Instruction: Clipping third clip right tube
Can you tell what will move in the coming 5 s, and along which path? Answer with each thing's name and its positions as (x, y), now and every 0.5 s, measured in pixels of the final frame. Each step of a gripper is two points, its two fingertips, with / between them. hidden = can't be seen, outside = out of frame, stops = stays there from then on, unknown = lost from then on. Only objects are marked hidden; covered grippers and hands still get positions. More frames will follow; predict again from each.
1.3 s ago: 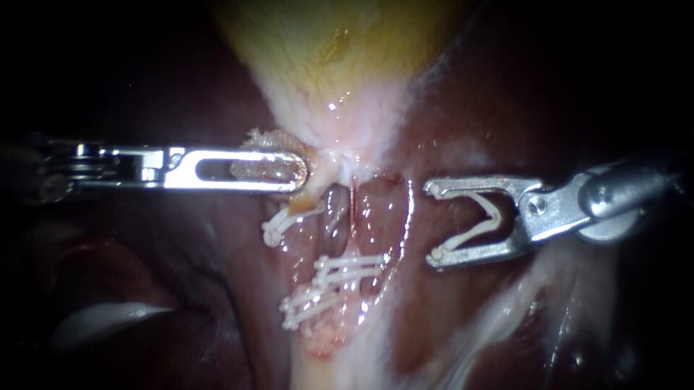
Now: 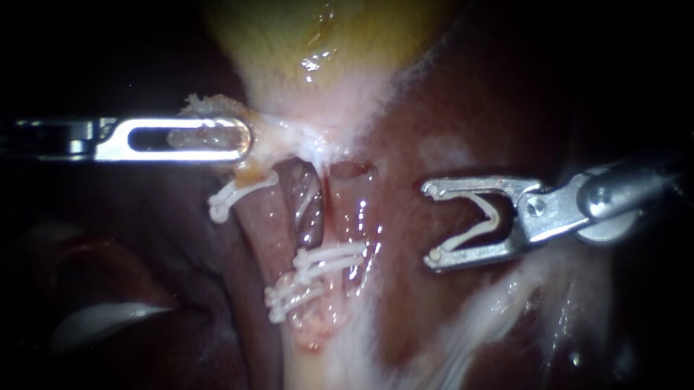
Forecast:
white surgical clip: (464, 222) (428, 220) (392, 217) (360, 216) (346, 218) (331, 220) (327, 220) (326, 220) (324, 218) stops
left gripper: (253, 139)/(249, 144) (256, 143)/(253, 148) (259, 147)/(256, 152) (261, 151)/(258, 155) (259, 152)/(255, 156) (256, 153)/(253, 157) stops
right gripper: (422, 187)/(424, 262) (392, 188)/(388, 256) (361, 189)/(353, 250) (334, 190)/(321, 245) (317, 192)/(307, 248) (300, 195)/(292, 251) (292, 196)/(287, 253) (287, 197)/(285, 253) (285, 195)/(284, 247) (283, 193)/(282, 240) (281, 199)/(281, 232)

